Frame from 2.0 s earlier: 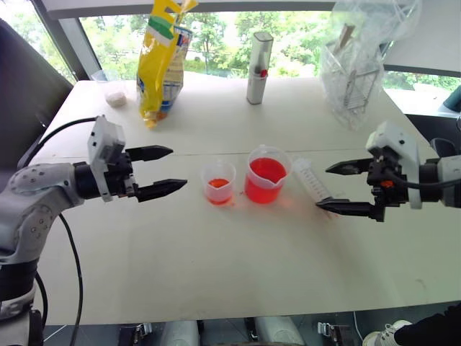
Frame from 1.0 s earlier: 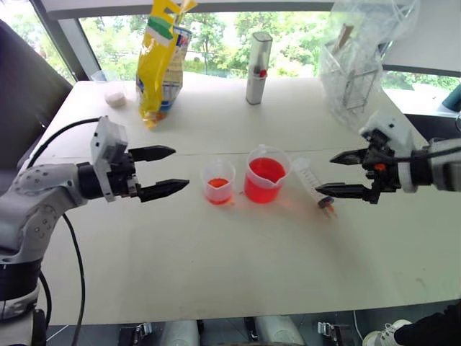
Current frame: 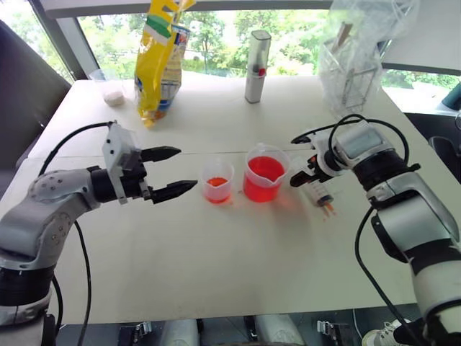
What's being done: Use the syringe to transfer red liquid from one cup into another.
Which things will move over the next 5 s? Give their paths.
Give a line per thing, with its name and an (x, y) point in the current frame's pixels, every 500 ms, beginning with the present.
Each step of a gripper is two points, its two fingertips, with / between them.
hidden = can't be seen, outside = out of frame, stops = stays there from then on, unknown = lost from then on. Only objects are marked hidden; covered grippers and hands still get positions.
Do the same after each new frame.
clear plastic syringe: (312, 181) (318, 177) (301, 88) (277, 118) (267, 135) (266, 136) (267, 136) (268, 132) (269, 130) (265, 129) (258, 115)
left gripper: (181, 150)/(198, 181) (182, 139)/(200, 171) (204, 102)/(220, 136) (232, 65)/(246, 100) (259, 66)/(276, 94) (271, 88)/(277, 102) (276, 93)/(279, 98) (279, 87)/(281, 92) (281, 81)/(283, 86) (264, 52)/(274, 70) (207, 45)/(225, 71)
right gripper: (290, 184)/(313, 169) (302, 176)/(316, 168) (286, 83)/(303, 79) (263, 114)/(283, 108) (254, 134)/(273, 126) (251, 135)/(272, 126) (252, 134)/(272, 126) (255, 133)/(274, 126) (256, 133)/(275, 126) (251, 135)/(271, 126) (243, 120)/(264, 111)

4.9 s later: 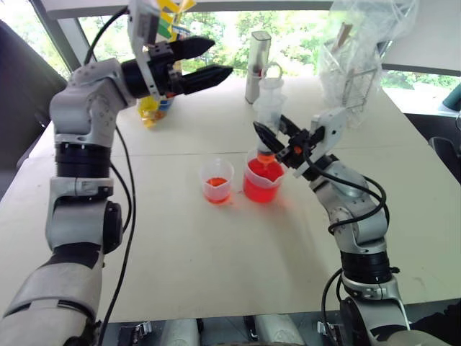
clear plastic syringe: (269, 117) (218, 107) (214, 124) (214, 131) (214, 138) (213, 142) (213, 136) (214, 124) (226, 91) (308, 103) (311, 177)
left gripper: (215, 42)/(233, 68) (174, 56)/(193, 82) (189, 56)/(206, 83) (207, 71)/(215, 85) (215, 88)/(217, 94) (214, 94)/(216, 100) (206, 90)/(211, 99) (186, 77)/(199, 95) (169, 80)/(189, 102) (186, 108)/(202, 134) (194, 117)/(211, 146)
right gripper: (254, 122)/(274, 113) (201, 113)/(223, 100) (198, 130)/(217, 117) (199, 137)/(217, 124) (199, 142)/(216, 129) (197, 142)/(215, 130) (196, 135)/(215, 122) (198, 124)/(218, 111) (209, 89)/(231, 79) (292, 98)/(308, 95) (296, 170)/(312, 163)

